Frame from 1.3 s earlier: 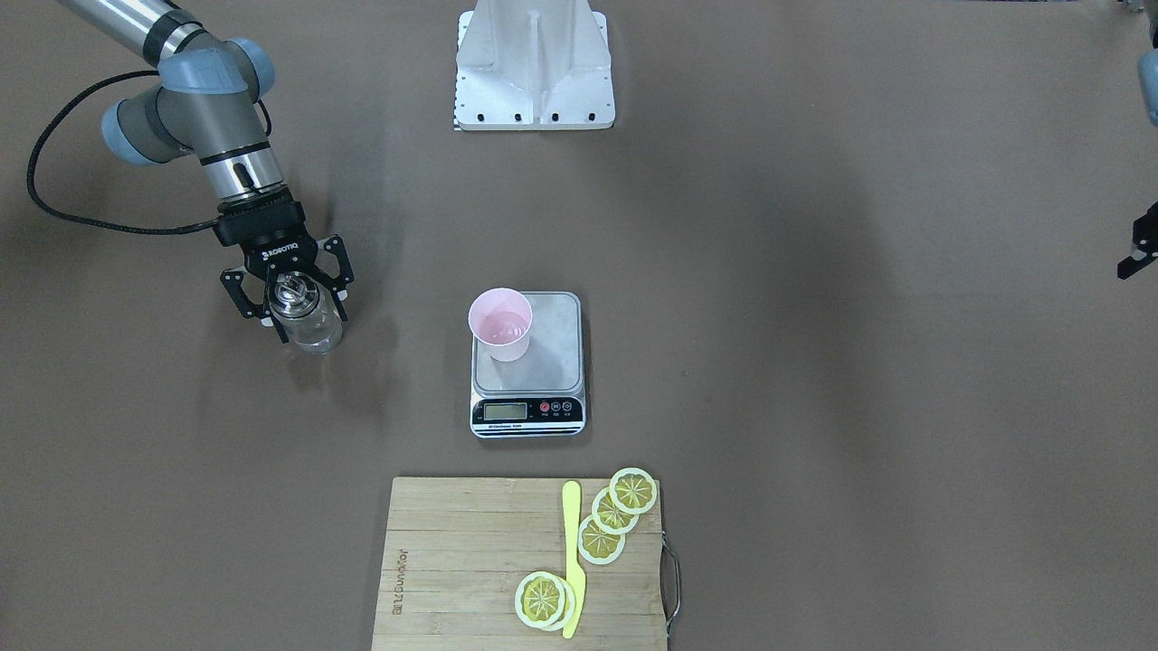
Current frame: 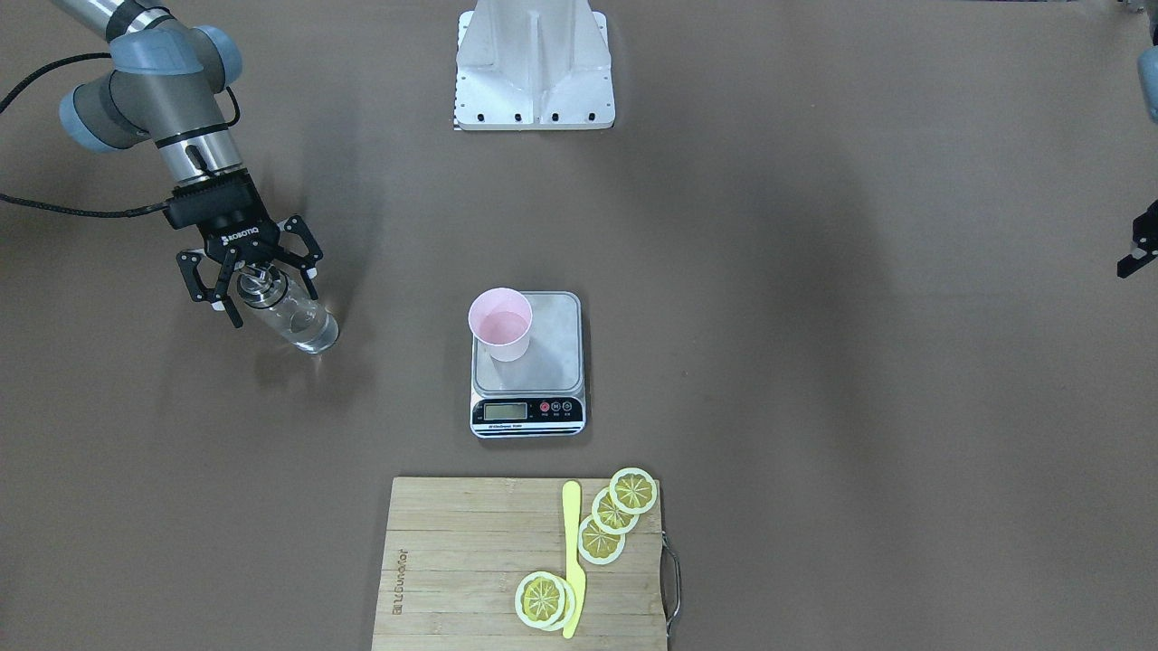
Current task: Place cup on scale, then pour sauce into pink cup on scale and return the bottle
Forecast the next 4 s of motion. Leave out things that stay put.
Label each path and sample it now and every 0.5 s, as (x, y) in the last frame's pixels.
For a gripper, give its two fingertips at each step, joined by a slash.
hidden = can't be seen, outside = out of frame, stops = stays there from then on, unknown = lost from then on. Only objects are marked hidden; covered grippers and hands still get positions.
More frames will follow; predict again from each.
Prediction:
robot's left gripper: outside/(1127, 272) outside/(1127, 272) outside/(1127, 271) outside/(1128, 271) outside/(1129, 271) outside/(1156, 268) outside outside outside
robot's right gripper: (313, 301)/(244, 325) (318, 293)/(250, 316) (325, 287)/(257, 310) (308, 271)/(240, 292) (267, 260)/(198, 279) (187, 272)/(114, 294) (64, 313)/outside outside outside

